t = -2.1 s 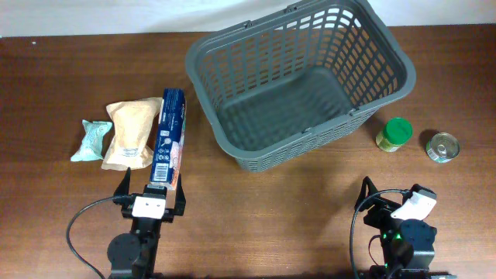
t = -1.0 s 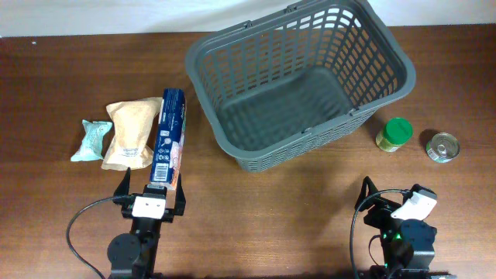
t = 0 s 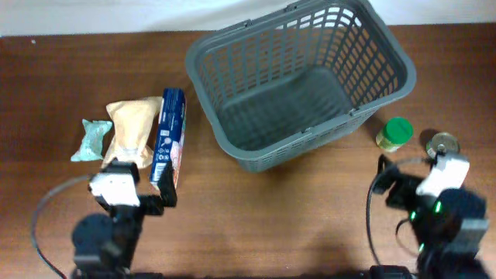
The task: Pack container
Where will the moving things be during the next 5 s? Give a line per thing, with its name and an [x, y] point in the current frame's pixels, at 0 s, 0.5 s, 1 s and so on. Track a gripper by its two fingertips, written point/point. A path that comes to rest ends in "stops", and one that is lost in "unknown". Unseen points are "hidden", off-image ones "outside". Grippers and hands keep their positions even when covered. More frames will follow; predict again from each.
grey plastic basket: [298, 85] [298, 85] [298, 85] [298, 85] [298, 85] [298, 81] [301, 74] [307, 70] stops
robot's left gripper: [118, 158]/[165, 159] [100, 92]/[151, 89] [147, 101]/[147, 101] [223, 161]/[223, 161] [263, 174]/[263, 174] [267, 167]/[267, 167] [249, 142]/[249, 142] [241, 131]/[241, 131] [147, 107]/[147, 107] [122, 106]/[122, 106] [122, 106]/[122, 106]
robot's right gripper: [385, 156]/[428, 166] [395, 81]/[445, 86] [399, 57]/[407, 59] [387, 61]/[387, 61] [380, 67]/[380, 67] [378, 81]/[378, 81] [380, 90]/[381, 90] [381, 87]/[381, 87] [457, 40]/[457, 40] [424, 49]/[424, 49] [398, 42]/[398, 42]

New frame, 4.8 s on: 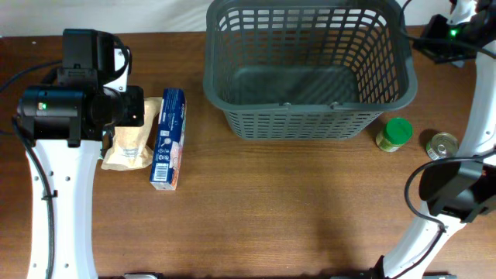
grey plastic basket: [308, 69] [298, 69] [292, 69] stops
long blue tissue pack: [168, 139] [168, 139] [168, 139] [168, 139] [165, 131] [140, 62] [235, 45] [293, 50] [283, 36] [280, 41] [279, 76]
robot's left gripper: [122, 106]/[122, 106] [122, 107]/[122, 107] [104, 112]/[148, 113] [137, 123]/[173, 128] [165, 142]/[174, 143] [137, 53]/[141, 54] [256, 2]/[257, 7] [284, 55]/[284, 58] [275, 23]/[276, 29] [270, 43]/[270, 49] [265, 32]/[275, 69]
robot's right gripper: [412, 44]/[412, 44] [394, 44]/[394, 44] [478, 56]/[479, 56] outside stops

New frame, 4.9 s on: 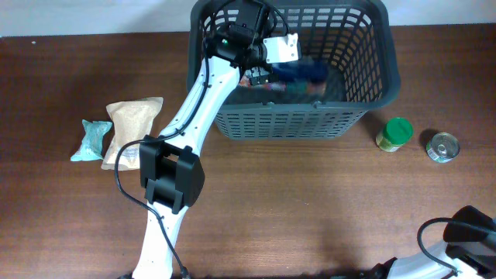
beige food pouch: [132, 134] [132, 134] [132, 134] [135, 132] [126, 103] [190, 44] [309, 30] [307, 61] [305, 92] [305, 105] [305, 105]
robot's left gripper: [268, 32]/[273, 68] outside/[210, 25] [98, 111]/[136, 111] [121, 137]/[152, 135] [134, 134]/[135, 134] outside [304, 48]/[304, 48] [320, 62]/[329, 97] outside/[212, 12] [43, 82]/[87, 77] [76, 138]/[110, 135]

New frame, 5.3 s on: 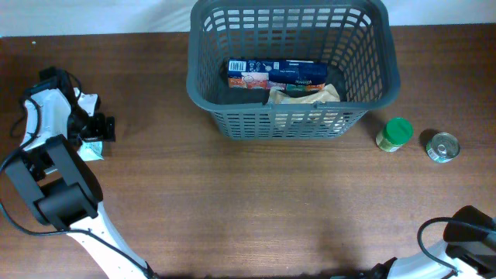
small teal packet: [92, 140] [92, 140] [88, 129] [138, 119] [191, 109] [244, 99] stops
robot's left gripper: [82, 143]/[114, 140] [83, 144]/[110, 142] [93, 138]/[94, 138] outside [282, 48]/[282, 49] [244, 83]/[253, 103] [219, 13]/[252, 46] [47, 19]/[100, 18] [50, 48]/[98, 42] stops
robot's right gripper: outside outside outside outside outside outside outside outside [488, 85]/outside [441, 126]/[465, 154] [433, 135]/[455, 162]

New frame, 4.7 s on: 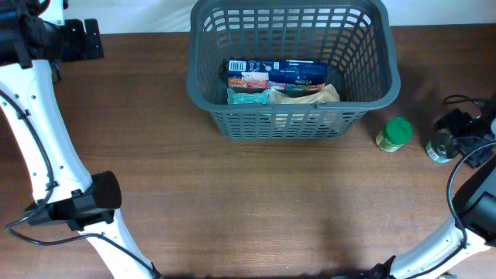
small tin can: [443, 147] [443, 147] [443, 148] [444, 150] [446, 153] hidden hidden hidden [315, 95] stops
robot's right gripper: [437, 131]/[460, 158] [430, 138]/[451, 166] [431, 138]/[451, 166] [433, 141]/[451, 166] [436, 146]/[449, 164] [434, 148]/[447, 166] [461, 86]/[479, 105] [353, 23]/[382, 26] [304, 84]/[326, 81] [335, 31]/[381, 29] [485, 60]/outside

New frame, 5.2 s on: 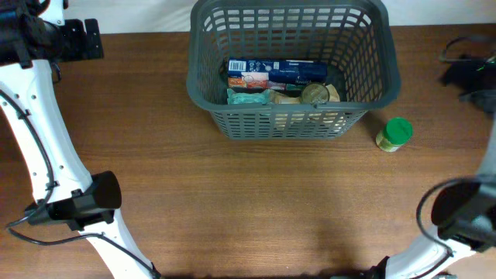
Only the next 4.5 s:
green-lidded jar: [394, 135] [394, 135] [394, 135] [389, 133] [397, 135] hidden [314, 90] [291, 94] [281, 97] [281, 98]
robot's right gripper: [444, 86]/[479, 112] [383, 110]/[415, 129] [375, 124]/[405, 142] [380, 125]/[401, 138] [390, 127]/[408, 138] [443, 11]/[469, 23] [308, 80]/[328, 80] [285, 76]/[305, 74] [343, 25]/[386, 20] [486, 49]/outside

